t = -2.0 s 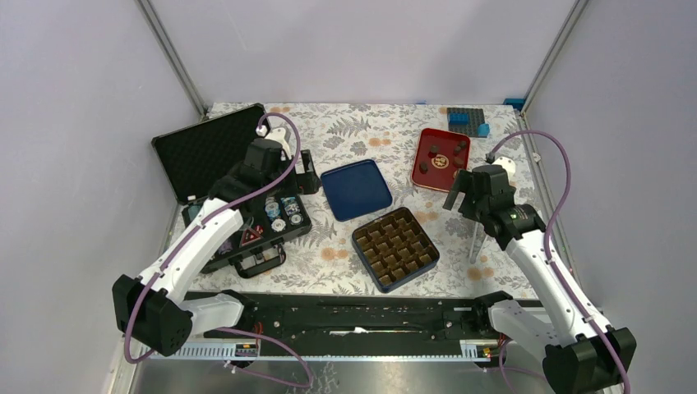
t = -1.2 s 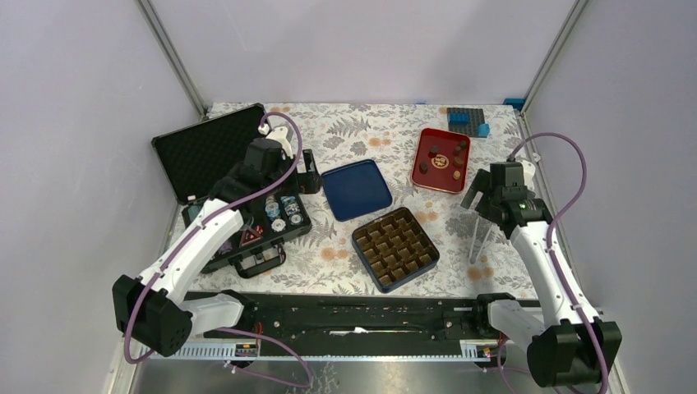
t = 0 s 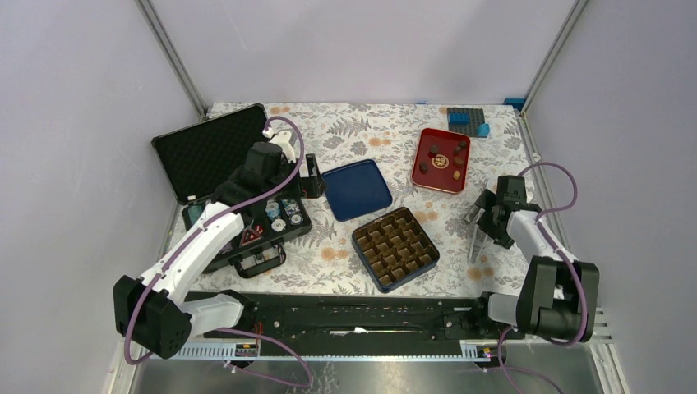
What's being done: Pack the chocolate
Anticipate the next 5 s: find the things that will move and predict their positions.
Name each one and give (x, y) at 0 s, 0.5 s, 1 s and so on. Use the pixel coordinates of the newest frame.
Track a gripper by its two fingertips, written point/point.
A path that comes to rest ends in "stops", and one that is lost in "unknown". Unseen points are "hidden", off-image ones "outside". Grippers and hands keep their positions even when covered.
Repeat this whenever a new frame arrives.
metal tongs: (479, 224) (479, 224) (477, 223) (475, 223) (473, 221) (473, 220) (475, 213) (480, 193) (469, 190) (463, 179) (460, 177)
robot's right gripper: (469, 223)/(495, 240) (467, 221)/(492, 235) (467, 223)/(486, 232) (467, 222)/(485, 230) (472, 223)/(479, 226) (463, 219)/(485, 230) (469, 224)/(474, 227) (475, 183)/(481, 186) (461, 197)/(475, 202) (455, 190)/(469, 193) (454, 187)/(468, 190)

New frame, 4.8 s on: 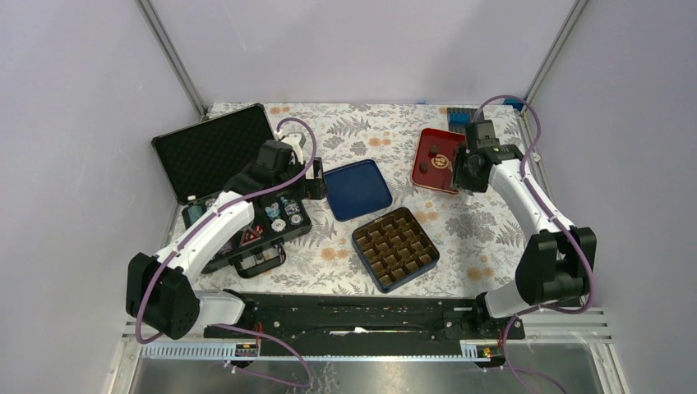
metal tongs: (461, 177) (459, 175) (461, 177) (462, 176) (458, 182) (446, 203) (431, 231) (421, 245) (419, 249) (424, 236) (441, 191)
round caramel chocolate: hidden hidden hidden hidden hidden hidden (400, 210) (388, 226) (385, 235) (385, 244) (386, 247)
robot's right gripper: (455, 187)/(469, 189) (454, 186)/(467, 188) (455, 191)/(466, 193) (456, 191)/(466, 193) (453, 190)/(464, 191) (441, 206)/(451, 207) (425, 243)/(435, 242) (414, 252)/(424, 251) (413, 257)/(424, 256) (419, 251)/(425, 250) (433, 195)/(439, 194)

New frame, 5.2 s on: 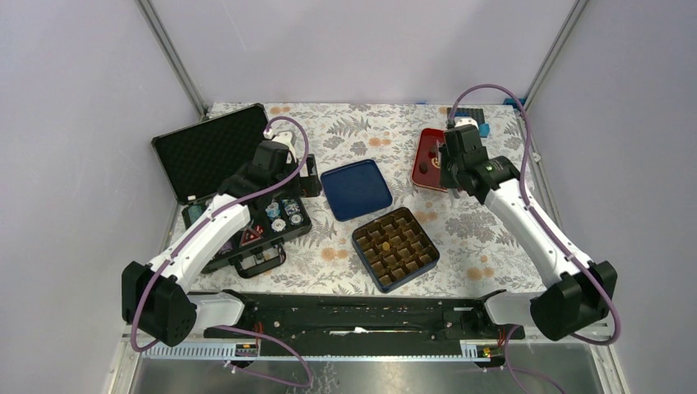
metal tongs: (448, 172) (441, 172) (438, 177) (435, 180) (433, 185) (433, 185) (435, 183) (440, 181) (444, 196) (432, 230) (434, 239)
oval dark chocolate: (424, 168) (424, 168) (424, 168) (424, 168) (424, 168) (424, 168) (425, 165) (429, 161) (426, 172) (402, 212) (401, 223)
robot's right gripper: (442, 178)/(449, 178) (438, 179)/(446, 179) (435, 191)/(447, 190) (430, 189)/(442, 189) (430, 192)/(442, 191) (430, 191)/(440, 190) (430, 190)/(439, 190) (436, 187)/(446, 187) (441, 199)/(451, 199) (428, 240)/(437, 237) (431, 247)/(440, 245)

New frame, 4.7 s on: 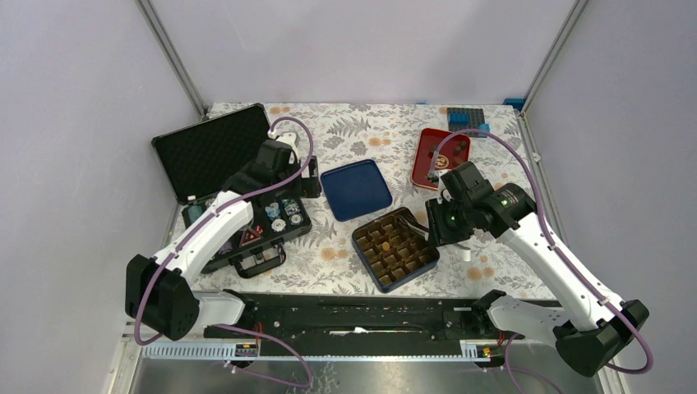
metal tongs: (433, 236) (434, 241) (435, 244) (445, 207) (453, 171) (446, 173) (441, 174) (438, 176) (437, 171) (438, 168) (443, 170)
robot's right gripper: (429, 243)/(439, 241) (430, 250)/(439, 248) (430, 251)/(439, 248) (435, 221)/(440, 220) (448, 180)/(454, 180) (437, 180)/(447, 180) (435, 184)/(447, 184) (433, 182)/(445, 182) (432, 177)/(444, 176) (434, 176)/(444, 176) (440, 168)/(451, 168)

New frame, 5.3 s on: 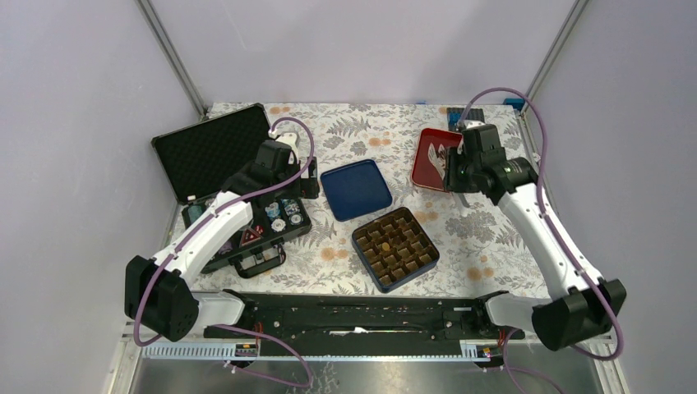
metal tongs: (448, 176) (433, 228) (432, 252) (432, 263) (431, 264) (436, 249) (448, 210) (460, 171) (461, 174) (462, 179) (461, 180)
square dark chocolate: (436, 151) (404, 205) (396, 235) (394, 249) (392, 255) stops
robot's right gripper: (443, 184)/(454, 184) (425, 238)/(436, 236) (429, 261)/(439, 258) (429, 271)/(439, 267) (425, 271)/(437, 266) (427, 260)/(433, 258) (436, 191)/(443, 190) (453, 176)/(462, 178) (453, 180)/(464, 182) (455, 191)/(466, 193) (453, 189)/(466, 192)

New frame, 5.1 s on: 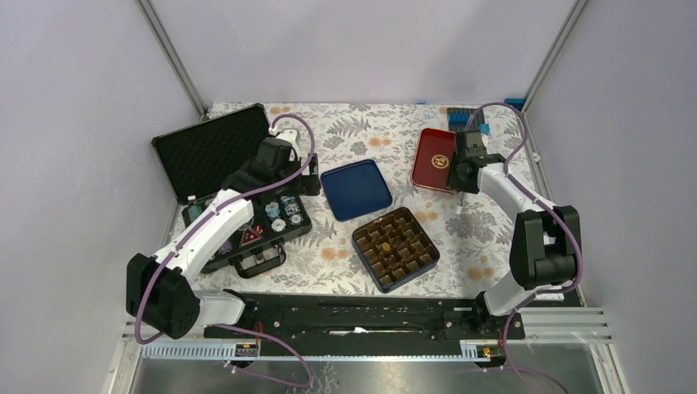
metal tongs: (461, 181) (458, 178) (458, 176) (456, 175) (455, 177) (458, 180) (451, 204) (442, 230) (443, 245) stops
brown milk chocolate: hidden hidden hidden (443, 176) (444, 169) (448, 156) (431, 180) (412, 210) (409, 229) (409, 250) (409, 251)
robot's right gripper: (453, 187)/(465, 189) (452, 183)/(463, 185) (452, 178)/(461, 180) (451, 179)/(460, 181) (449, 180)/(459, 182) (451, 182)/(461, 184) (439, 210)/(449, 210) (435, 236)/(445, 236) (438, 251)/(447, 251) (435, 259)/(447, 258) (437, 251)/(443, 251)

